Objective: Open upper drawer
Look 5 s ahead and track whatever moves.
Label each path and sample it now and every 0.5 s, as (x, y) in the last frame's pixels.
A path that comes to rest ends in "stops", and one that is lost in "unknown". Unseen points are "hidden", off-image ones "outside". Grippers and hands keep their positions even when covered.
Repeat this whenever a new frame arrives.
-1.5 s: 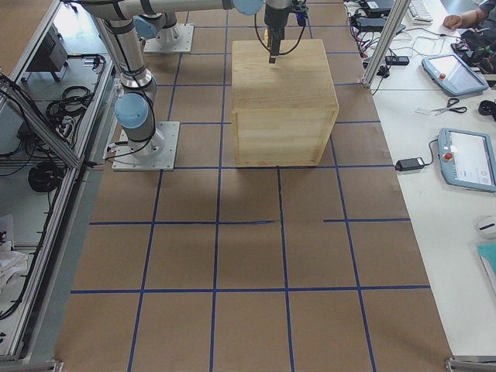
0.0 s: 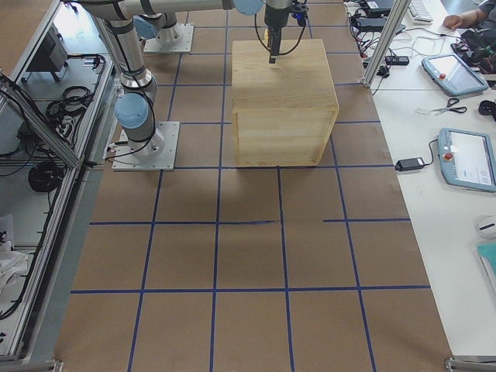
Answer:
wooden upper drawer: hidden hidden hidden hidden (278, 64) (278, 58) (277, 54) (277, 51) stops

